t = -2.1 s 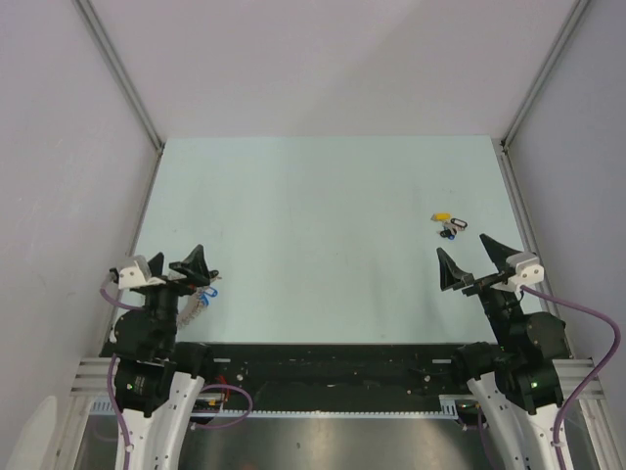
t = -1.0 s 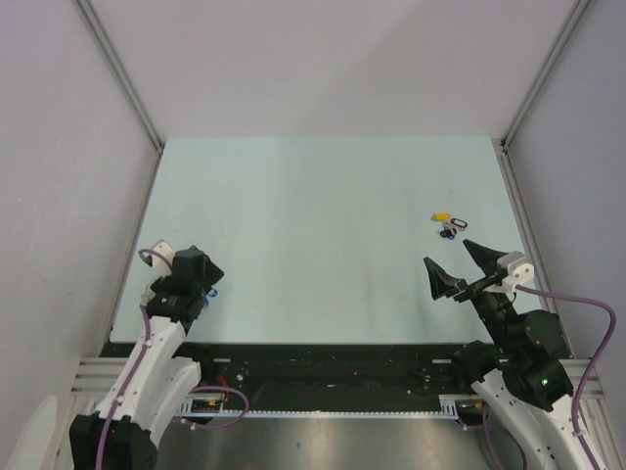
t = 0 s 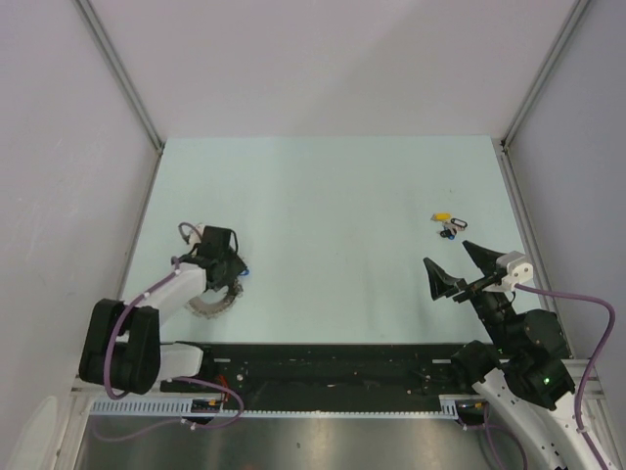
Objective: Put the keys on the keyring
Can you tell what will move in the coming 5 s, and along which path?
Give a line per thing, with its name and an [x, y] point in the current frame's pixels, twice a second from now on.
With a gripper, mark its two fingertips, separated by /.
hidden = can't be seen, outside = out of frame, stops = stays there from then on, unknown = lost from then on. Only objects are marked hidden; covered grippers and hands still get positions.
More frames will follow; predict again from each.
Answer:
large metal keyring disc with small rings: [212, 292] [266, 281] [273, 279] [273, 279] [273, 279] [273, 279] [273, 279] [279, 279] [287, 280] [291, 282] [295, 285]
robot's left gripper: [226, 280]/[241, 268] [297, 249]/[318, 238] [267, 247]/[294, 245] [234, 240]/[264, 240] [216, 241]/[248, 239] [212, 241]/[244, 239] [212, 242]/[244, 239] [212, 243]/[245, 240] [221, 242]/[254, 243] stops
robot's right gripper: [426, 257]/[462, 241] [423, 256]/[459, 240] [385, 261]/[414, 247] [356, 273]/[381, 264] [306, 283]/[325, 271] [287, 278]/[293, 274] [293, 284]/[298, 280] [304, 277]/[304, 277] [311, 273]/[311, 273] [321, 284]/[321, 284] [321, 276]/[326, 271]

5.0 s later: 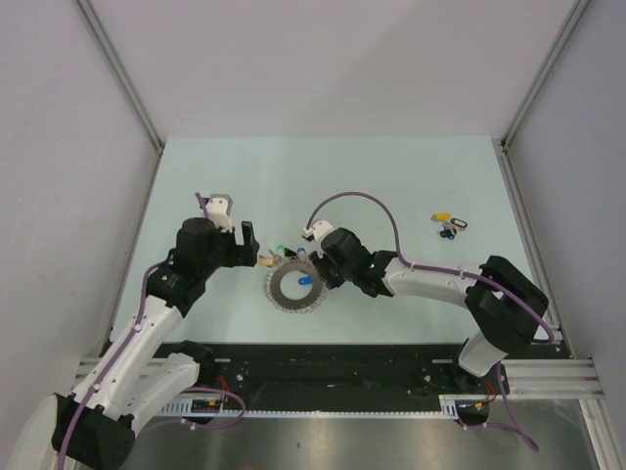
large metal keyring disc with small rings: [295, 285] [295, 285] [295, 285] [296, 283] [297, 284] [300, 280] [310, 272] [322, 264] [322, 275] stops
robot's left gripper: [225, 242]/[257, 244] [225, 242]/[257, 244] [225, 242]/[258, 245] [225, 242]/[258, 245] [225, 243]/[258, 245] [240, 241]/[270, 247] [274, 226]/[294, 248] [311, 225]/[316, 246] [321, 248]/[322, 256] stops
robot's right gripper: [321, 275]/[326, 270] [323, 287]/[327, 284] [324, 297]/[328, 295] [323, 294]/[323, 294] [327, 292]/[327, 292] [324, 282]/[324, 282] [329, 249]/[329, 249] [332, 244]/[332, 244] [330, 249]/[330, 249] stops

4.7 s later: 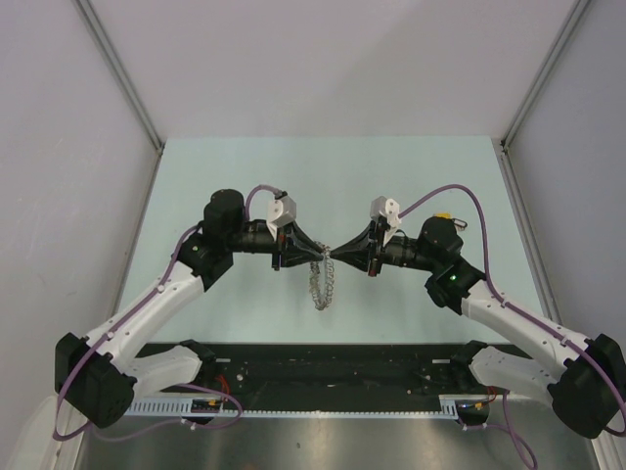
large metal keyring disc with small rings: [322, 277] [322, 280] [324, 280] [326, 278] [323, 279] [318, 280] [320, 280] [319, 280] [313, 273] [310, 267] [311, 266]
robot's left gripper: [324, 253]/[324, 257] [326, 248]/[326, 259] [326, 253]/[327, 257] [326, 254]/[326, 254] [319, 252]/[319, 252] [319, 254]/[319, 254] [318, 261]/[318, 261] [316, 255]/[316, 255] [311, 249]/[311, 249] [306, 245]/[306, 245] [304, 243]/[304, 243]
robot's right gripper: [330, 253]/[330, 253] [330, 254]/[330, 254] [330, 255]/[330, 255] [330, 256]/[331, 253] [341, 242]/[351, 223] [327, 256]/[335, 237] [333, 233]/[342, 222] [345, 233]/[360, 219] [379, 226]/[402, 223] [432, 225]/[453, 231] [441, 217]/[451, 218]

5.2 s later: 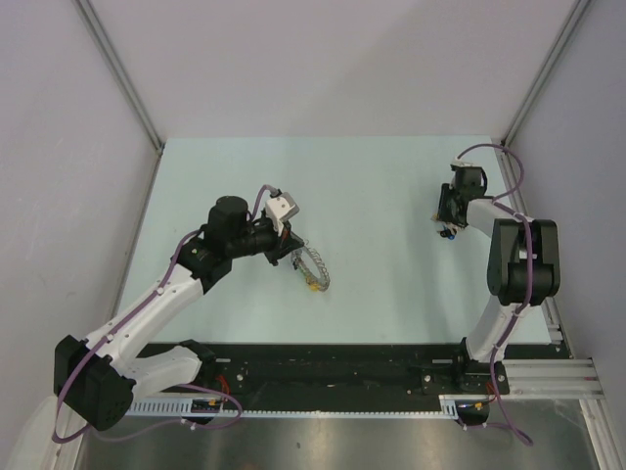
large metal keyring disc with small rings: [311, 266] [310, 267] [309, 267] [309, 267] [309, 267] [308, 266] [302, 264] [296, 262] stops
key with blue tag: [450, 233] [451, 233] [446, 237] [411, 233] [368, 273] [352, 293] [352, 295] [352, 295] [352, 295] hidden [345, 294]
key with black head: [444, 233] [444, 233] [440, 236] [433, 244] stops
robot's left gripper: [304, 243]/[304, 243] [303, 242]/[303, 242] [303, 243]/[303, 243] [303, 243]/[303, 243] [303, 244]/[303, 244] [301, 242]/[301, 242] [294, 240]/[294, 240] [288, 238]/[288, 238] stops
robot's right gripper: [441, 216]/[449, 217] [441, 220]/[450, 221] [441, 225]/[446, 225] [410, 223]/[414, 223] [365, 260]/[370, 258] [344, 284]/[355, 278] [347, 278]/[357, 275] [354, 273]/[367, 270] [357, 286]/[370, 284] [338, 304]/[349, 300] [341, 290]/[350, 284]

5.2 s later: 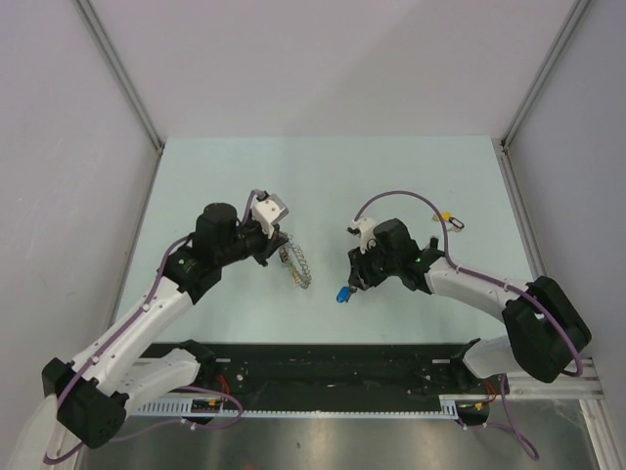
large metal keyring disc with small rings: [295, 261] [295, 261] [291, 260] [285, 263] [279, 268] [283, 267] stops
key with blue tag: [345, 294] [345, 294] [339, 293] [334, 289] stops
robot's left gripper: [288, 238]/[288, 238] [288, 238]/[288, 238] [285, 237]/[285, 237] [272, 235]/[272, 235] [270, 244]/[270, 244] [272, 245]/[272, 245] [274, 246]/[274, 246] stops
robot's right gripper: [349, 282]/[356, 276] [353, 296]/[358, 290] [347, 296]/[351, 291] [333, 291]/[337, 286] [343, 279]/[347, 275] [341, 275]/[345, 271] [340, 278]/[342, 274] stops

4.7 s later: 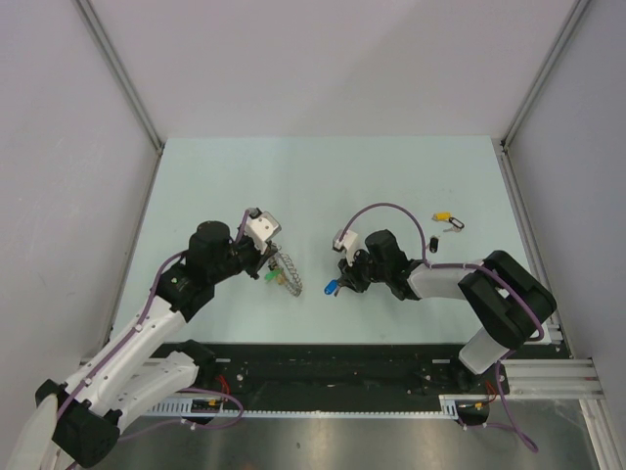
large metal keyring disc with small rings: [285, 270] [285, 271] [286, 271] [287, 272] [301, 283] [317, 275] [322, 277] [326, 281] [331, 280] stops
key with blue tag: [334, 287] [334, 287] [333, 287] [331, 284] [338, 269] [346, 259] [344, 262] [341, 266] stops
robot's left gripper: [277, 248]/[277, 248] [277, 249]/[277, 249] [277, 249]/[277, 249] [279, 250]/[279, 250] [294, 260]/[294, 260] [314, 246]/[314, 246] [322, 259]/[322, 259] [328, 259]/[328, 259] stops
robot's right gripper: [339, 281]/[341, 277] [338, 280]/[340, 277] [337, 279]/[339, 277] [338, 278]/[338, 278] [341, 261]/[341, 261] [353, 249]/[353, 249] [349, 256]/[349, 256] [344, 261]/[344, 261] [343, 263]/[343, 263] stops

